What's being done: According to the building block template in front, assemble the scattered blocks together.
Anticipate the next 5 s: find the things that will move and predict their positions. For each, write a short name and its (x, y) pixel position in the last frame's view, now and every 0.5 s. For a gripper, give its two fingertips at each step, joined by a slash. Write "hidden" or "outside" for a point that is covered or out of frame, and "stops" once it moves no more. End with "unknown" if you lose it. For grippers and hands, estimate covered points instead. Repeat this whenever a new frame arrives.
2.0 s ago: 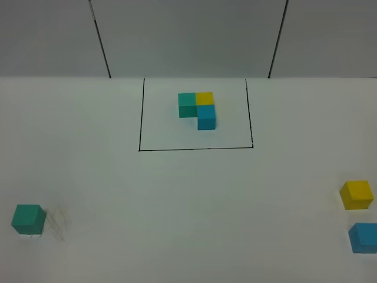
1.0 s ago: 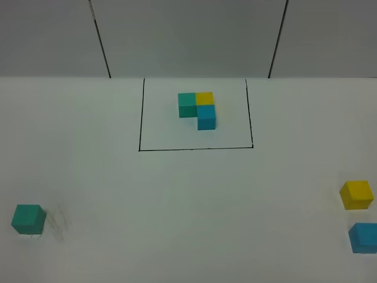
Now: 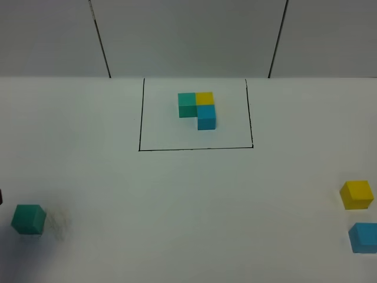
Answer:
green cube: (29, 219) (29, 219) (29, 219) (29, 219) (29, 219) (52, 201) (96, 190) (142, 191) (179, 191) (185, 189) (185, 188)
left gripper: outside outside outside (32, 213)/(1, 215) (41, 223)/(5, 226) (63, 206)/(39, 202) (101, 197)/(91, 185) (144, 202)/(140, 185) (178, 206)/(180, 184) (183, 206)/(185, 181) (183, 198)/(181, 165)

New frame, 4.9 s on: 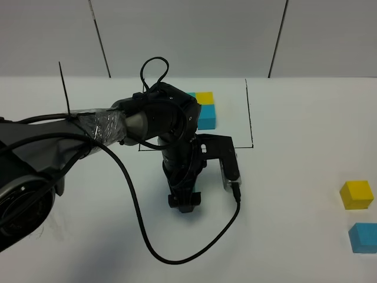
left gripper: (186, 210)/(186, 174) (169, 131)/(155, 115) (90, 42)/(74, 39) outside outside outside outside outside outside outside outside

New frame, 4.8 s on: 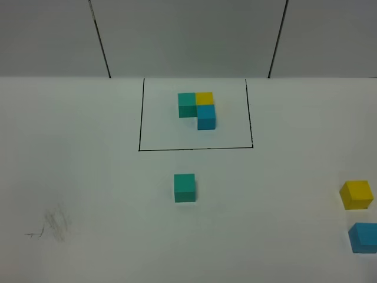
yellow cube: (356, 195) (356, 195) (356, 195) (356, 195) (356, 195) (360, 195) (312, 182) (254, 174) (230, 176) (216, 178) (209, 181)
right gripper: outside outside (349, 170)/(376, 169) (343, 179)/(376, 178) (337, 193)/(376, 191) (349, 200)/(375, 194) (309, 193)/(315, 176) (255, 187)/(254, 165) (232, 188)/(230, 167) (218, 190)/(216, 169) (211, 193)/(209, 171)

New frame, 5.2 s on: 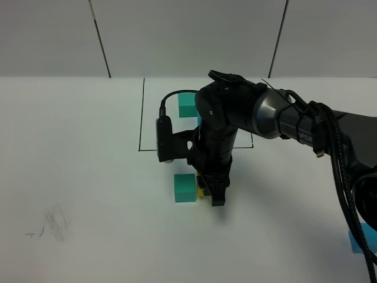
blue cube: (365, 238) (365, 238) (365, 238) (365, 238) (365, 238) (365, 238) (365, 238) (365, 238) (365, 238) (365, 238) (353, 235)
right gripper: (210, 195)/(208, 173) (208, 196)/(206, 175) (205, 196)/(204, 175) (203, 196)/(202, 175) (206, 193)/(204, 166) (246, 177)/(238, 151) (309, 189)/(309, 176) (355, 230)/(376, 229) (346, 238)/(376, 236) (340, 246)/(376, 243) (341, 245)/(368, 240)

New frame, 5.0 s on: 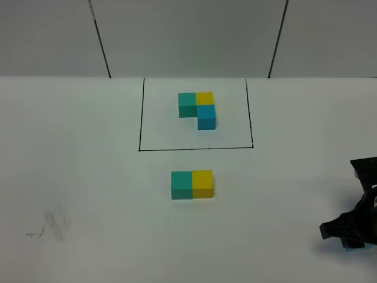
blue cube: (359, 236) (281, 223) (232, 224) (208, 223) (211, 219) (207, 216) (203, 213) (202, 209) (201, 205) (202, 203) (202, 200)
right gripper: (347, 246)/(374, 241) (269, 232)/(296, 229) (214, 235)/(249, 235) (192, 232)/(225, 230) (197, 226)/(226, 223) (193, 223)/(221, 221) (189, 221)/(217, 219) (188, 216)/(215, 215) (188, 213)/(215, 211) (188, 211)/(215, 209) (188, 208)/(216, 207)

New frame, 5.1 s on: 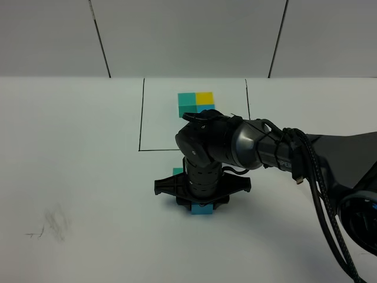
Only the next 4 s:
right gripper: (188, 208)/(216, 206) (179, 203)/(232, 197) (247, 152)/(272, 135) (331, 93)/(316, 64) outside outside outside outside outside

